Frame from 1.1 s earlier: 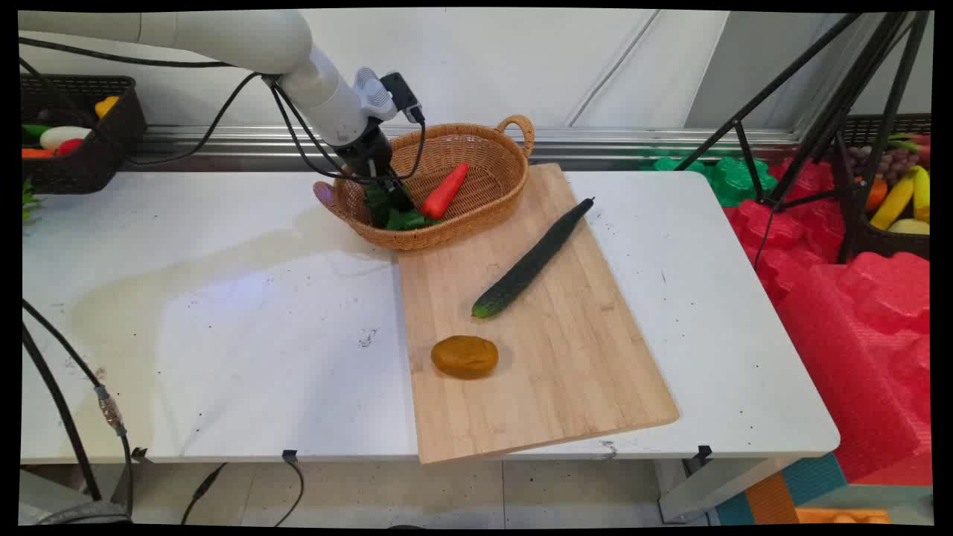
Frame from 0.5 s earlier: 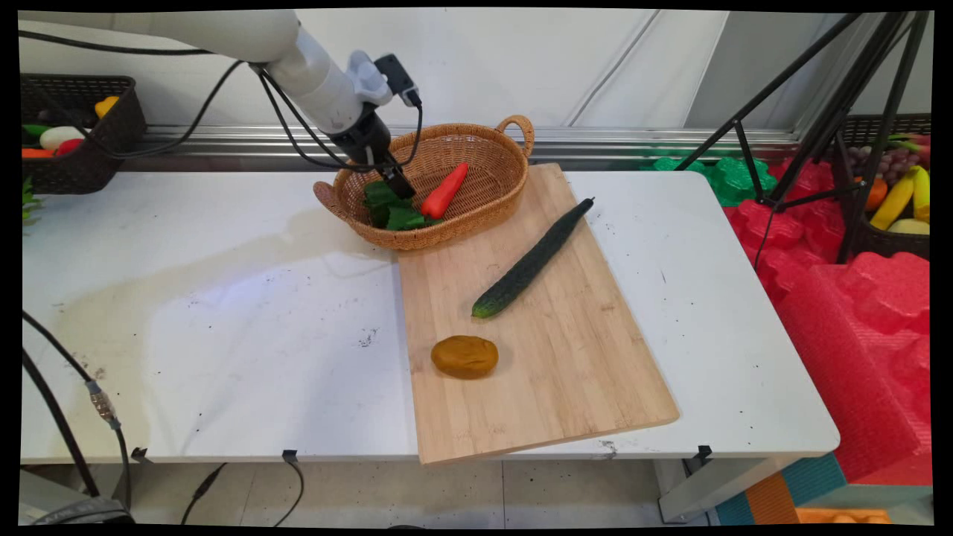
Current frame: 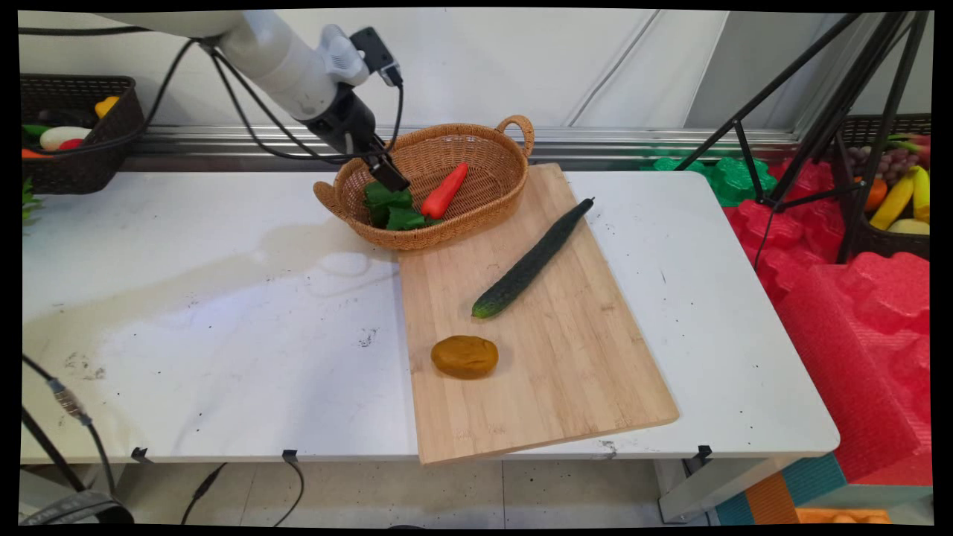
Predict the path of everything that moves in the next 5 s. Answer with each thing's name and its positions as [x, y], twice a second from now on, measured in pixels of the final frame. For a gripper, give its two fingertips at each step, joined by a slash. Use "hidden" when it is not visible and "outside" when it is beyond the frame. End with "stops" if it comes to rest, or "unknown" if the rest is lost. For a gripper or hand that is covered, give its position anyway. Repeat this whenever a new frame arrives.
long dark green cucumber: [533, 261] [533, 261] [533, 261] [533, 261] [533, 261] [533, 261] [533, 261] [533, 261] [537, 266] [533, 253] [524, 225]
black robot gripper: [402, 189]/[389, 159] [384, 220]/[368, 166] [366, 245]/[351, 189] [372, 250]/[356, 194] [428, 237]/[407, 183] [482, 252]/[460, 205] [512, 275]/[491, 235] [529, 297]/[506, 259] [529, 301]/[513, 272] [518, 285]/[506, 262] [502, 261]/[490, 236]

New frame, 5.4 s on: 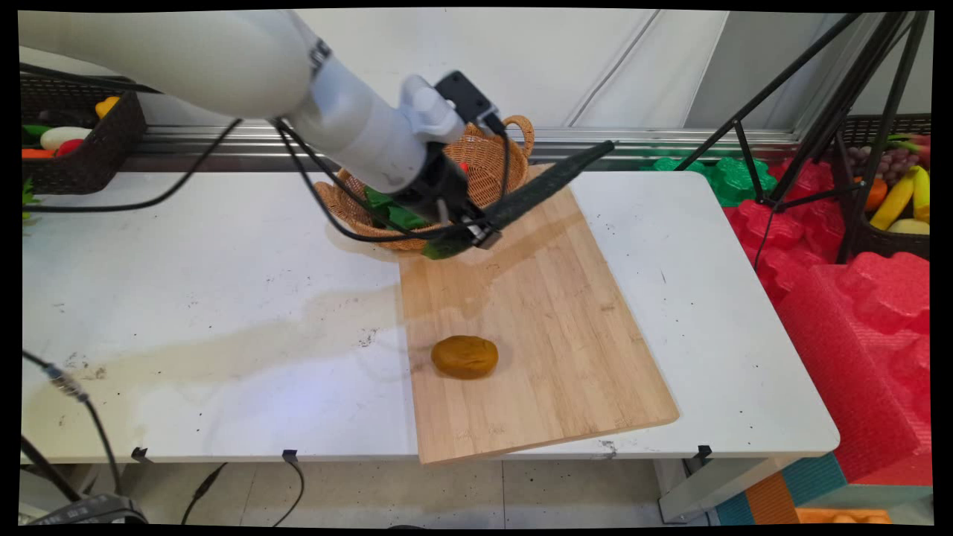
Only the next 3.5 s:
long dark green cucumber: [517, 203] [485, 185] [454, 168] [428, 152] [426, 138] [436, 147] [439, 159] [444, 165]
black robot gripper: [490, 241]/[478, 216] [457, 220]/[446, 196] [425, 200]/[414, 175] [397, 180]/[387, 156] [389, 164]/[382, 142] [391, 168]/[387, 146] [395, 173]/[392, 153] [398, 176]/[395, 158]

